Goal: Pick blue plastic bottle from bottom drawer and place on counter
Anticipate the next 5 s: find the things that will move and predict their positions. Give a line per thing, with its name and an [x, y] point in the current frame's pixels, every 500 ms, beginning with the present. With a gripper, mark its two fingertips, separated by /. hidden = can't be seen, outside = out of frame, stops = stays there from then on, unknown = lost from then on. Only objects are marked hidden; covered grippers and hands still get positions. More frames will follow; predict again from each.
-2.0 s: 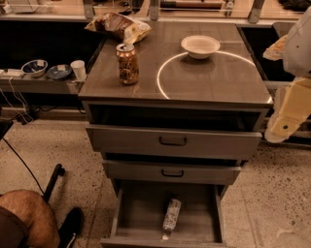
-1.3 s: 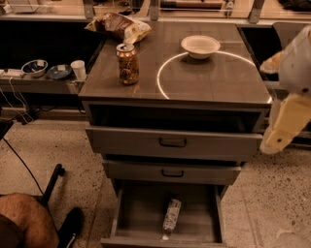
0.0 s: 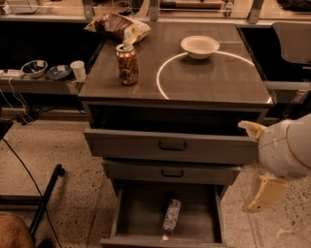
robot gripper: [239, 124]/[246, 209] [224, 159]/[243, 238] [211, 175]/[237, 246] [195, 190]/[223, 246] [184, 207]/[212, 246] [177, 210]/[205, 246] [161, 198]/[190, 246] [151, 199]/[177, 245] [150, 201]/[175, 246] [157, 200]/[179, 242] [158, 198]/[179, 237]

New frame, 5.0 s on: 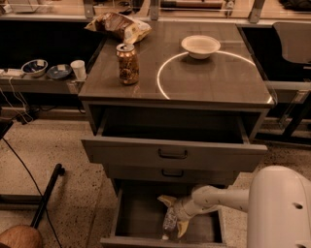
clear plastic bottle with blue label: [172, 218] [172, 218] [172, 218] [171, 218] [171, 218] [168, 217] [168, 222] [168, 223] [172, 222] [179, 216] [187, 216]
robot gripper: [158, 198]/[179, 237] [158, 197]/[178, 234] [158, 197]/[177, 231] [159, 201]/[177, 230] [161, 208]/[175, 229] [161, 209]/[171, 227] [160, 216]/[167, 233] [160, 216]/[166, 234] [163, 215]/[169, 233] [173, 208]/[177, 228] [184, 207]/[187, 229]

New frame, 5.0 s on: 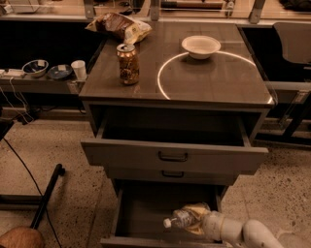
clear plastic bottle with blue label: [187, 216] [190, 214] [194, 212] [198, 204] [199, 186] [198, 172] [192, 167] [194, 131] [197, 89] [203, 62] [206, 55]
robot gripper: [184, 207]/[187, 229] [187, 206]/[190, 228] [190, 206]/[194, 225] [192, 200]/[196, 217] [190, 181]/[195, 198] [186, 167]/[192, 184] [180, 161]/[186, 179] [183, 124]/[188, 144] [187, 79]/[192, 105] [194, 50]/[199, 80] [197, 42]/[201, 73]

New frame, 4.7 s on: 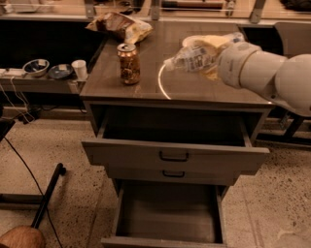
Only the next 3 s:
clear plastic bottle with blue label: [205, 53] [206, 56] [207, 58] [207, 61] [207, 64] [206, 67] [200, 72]
robot gripper: [197, 41]/[201, 72] [197, 43]/[200, 73] [198, 45]/[200, 75] [197, 48]/[198, 77] [197, 51]/[197, 79] [198, 46]/[198, 84] [203, 29]/[200, 96]

